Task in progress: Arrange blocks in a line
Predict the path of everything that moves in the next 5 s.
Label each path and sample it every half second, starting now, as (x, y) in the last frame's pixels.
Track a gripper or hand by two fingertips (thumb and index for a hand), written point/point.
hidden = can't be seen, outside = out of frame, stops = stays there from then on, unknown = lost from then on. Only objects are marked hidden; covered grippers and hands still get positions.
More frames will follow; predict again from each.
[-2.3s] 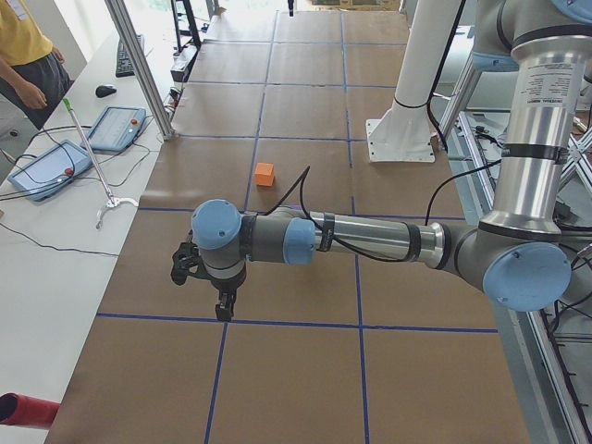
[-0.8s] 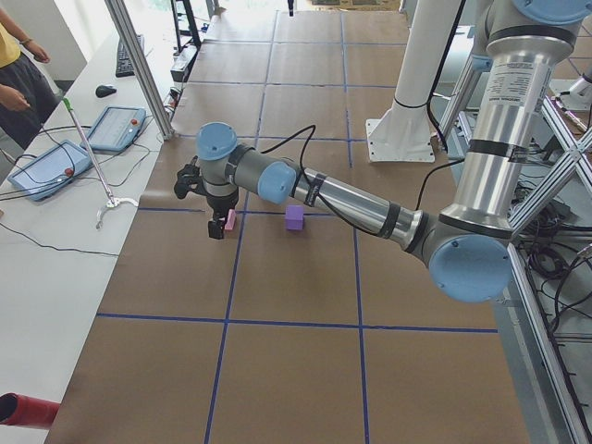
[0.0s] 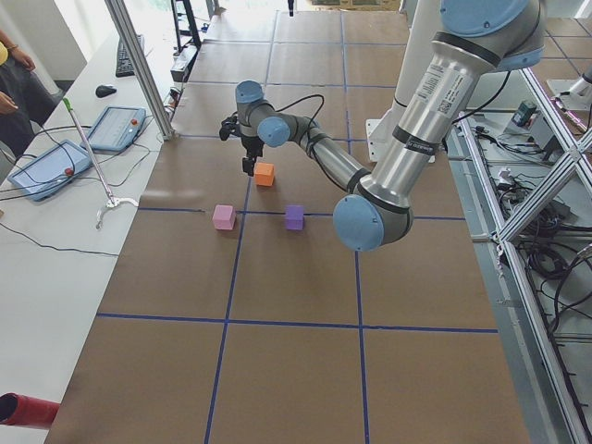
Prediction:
orange block: (265, 174) (265, 174) (265, 174) (265, 174) (265, 174) (263, 173) (255, 169) (253, 180) (255, 201) (255, 207) (255, 213)
black robot gripper: (248, 174)/(250, 167) (257, 170)/(259, 164) (259, 173)/(261, 167) (260, 178)/(262, 170) (262, 182)/(264, 174) (261, 181)/(263, 173) (254, 175)/(255, 167) (252, 186)/(253, 178) (253, 208)/(254, 199) (253, 214)/(254, 205) (253, 220)/(254, 211)
human hand on the left: (18, 106)/(14, 111) (14, 102)/(10, 107) (23, 95)/(19, 100) (33, 89)/(29, 93) (43, 82)/(39, 86) (41, 92)/(37, 97) (30, 101)/(26, 106) (38, 97)/(34, 102) (60, 83)/(55, 87) (64, 75)/(59, 79) (68, 67)/(63, 71)
human hand on the right: (25, 67)/(31, 70) (36, 55)/(43, 59) (40, 53)/(46, 56) (44, 51)/(49, 54) (47, 49)/(51, 52) (54, 54)/(60, 57) (60, 59)/(66, 62) (69, 57)/(74, 60) (80, 49)/(85, 53) (88, 45)/(92, 49) (95, 41)/(99, 44)

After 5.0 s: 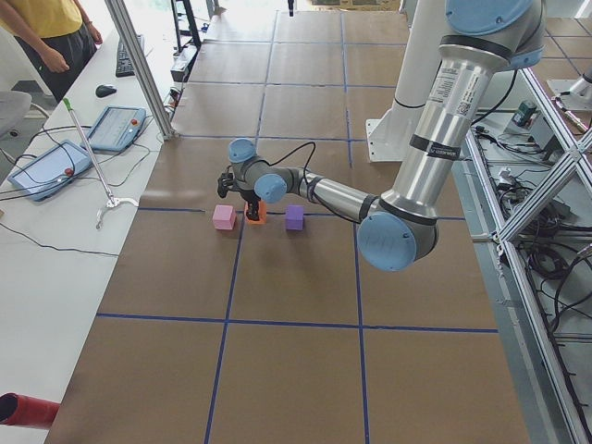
black robot gripper: (253, 220)/(254, 211) (255, 222)/(256, 213) (256, 224)/(257, 215) (255, 224)/(257, 215) (254, 224)/(256, 214) (254, 224)/(255, 214) (245, 223)/(247, 213) (235, 221)/(237, 213) (222, 278)/(225, 268) (211, 329)/(215, 317) (215, 329)/(219, 318)
human hand on the right: (95, 41)/(99, 44) (95, 40)/(99, 44) (94, 39)/(98, 43) (94, 39)/(98, 43) (94, 39)/(98, 43) (94, 40)/(98, 43) (94, 40)/(98, 43) (94, 40)/(98, 43) (93, 40)/(97, 44) (90, 41)/(94, 45) (75, 44)/(79, 47)

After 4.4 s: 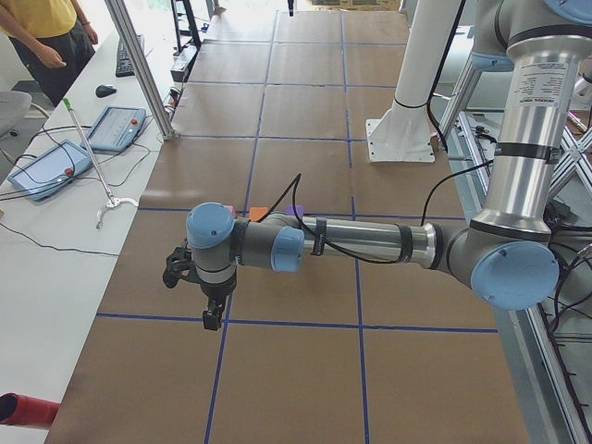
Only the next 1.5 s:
human hand on the right: (92, 41)/(95, 44) (77, 43)/(81, 47) (62, 46)/(66, 50) (52, 48)/(56, 52)

